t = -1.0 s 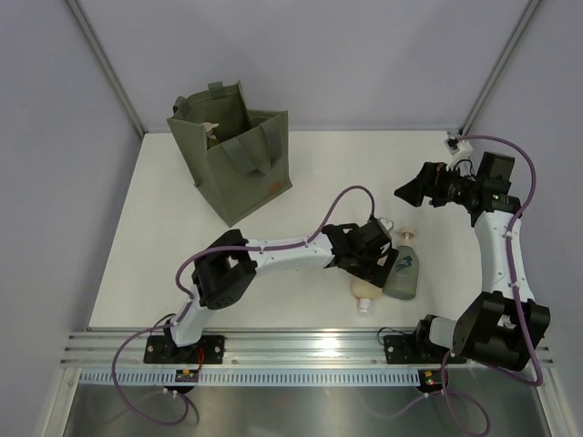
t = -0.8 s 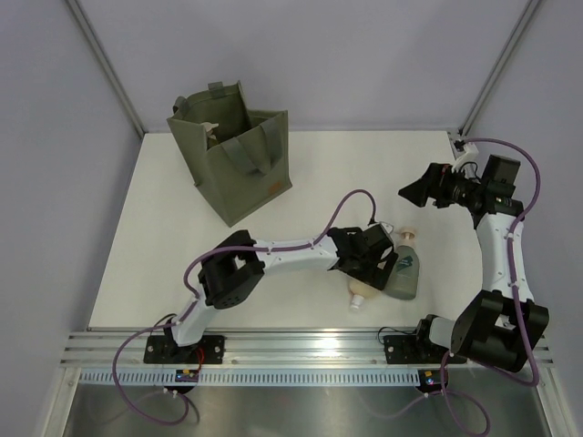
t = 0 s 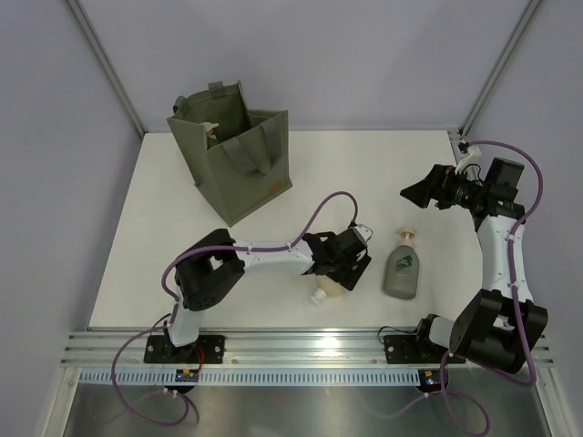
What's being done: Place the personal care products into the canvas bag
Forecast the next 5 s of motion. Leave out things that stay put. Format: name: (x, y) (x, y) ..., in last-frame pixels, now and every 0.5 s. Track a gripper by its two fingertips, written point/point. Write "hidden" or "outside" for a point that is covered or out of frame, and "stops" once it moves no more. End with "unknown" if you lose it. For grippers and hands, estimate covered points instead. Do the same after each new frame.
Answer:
cream bottle with white cap: (337, 277) (307, 229) (273, 149) (234, 108) (227, 117) (228, 121) hidden hidden hidden hidden hidden
robot's left gripper: (331, 267)/(352, 281) (310, 229)/(331, 242) (253, 118)/(279, 120) (218, 83)/(242, 78) (219, 111)/(242, 111) (219, 112)/(244, 115) (213, 98)/(242, 103) (190, 106)/(223, 110) (197, 177)/(226, 182) (226, 217)/(245, 223) (250, 234)/(264, 240)
robot's right gripper: (402, 192)/(420, 190) (402, 192)/(420, 190) (402, 192)/(420, 190) (402, 192)/(420, 191) (401, 194)/(419, 191) (400, 196)/(417, 192) (400, 197)/(418, 193) (413, 201)/(440, 203) (394, 240)/(422, 239) (389, 245)/(417, 249) (394, 246)/(406, 249)

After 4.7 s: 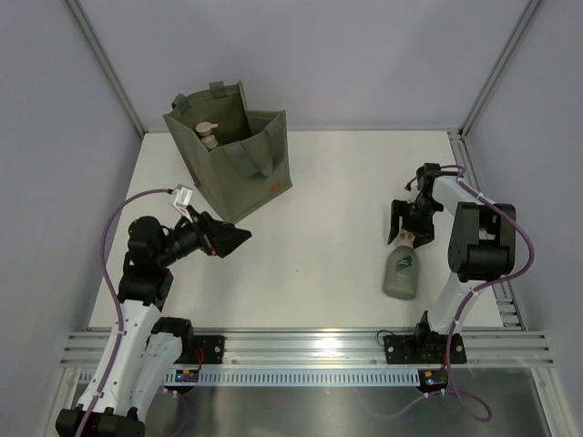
green pump bottle: (402, 267) (397, 263) (387, 247) (377, 236) (369, 237) (332, 232) (272, 146) (230, 109) (226, 125) (230, 144) (233, 156)
robot's left gripper: (234, 225)/(250, 231) (281, 253)/(296, 260) (344, 244)/(365, 253) (359, 242)/(383, 254) (366, 240)/(382, 250) (318, 250)/(333, 263) (268, 144)/(286, 156) (221, 111)/(241, 113) (220, 139)/(239, 141) (208, 112)/(237, 116) (196, 134)/(228, 142)
robot's right gripper: (389, 242)/(411, 248) (391, 244)/(403, 247) (378, 215)/(388, 218) (376, 208)/(384, 213) (374, 211)/(381, 214) (382, 200)/(394, 196) (388, 205)/(401, 199) (388, 206)/(401, 199) (388, 207)/(400, 199) (389, 208)/(401, 201) (400, 205)/(423, 197)

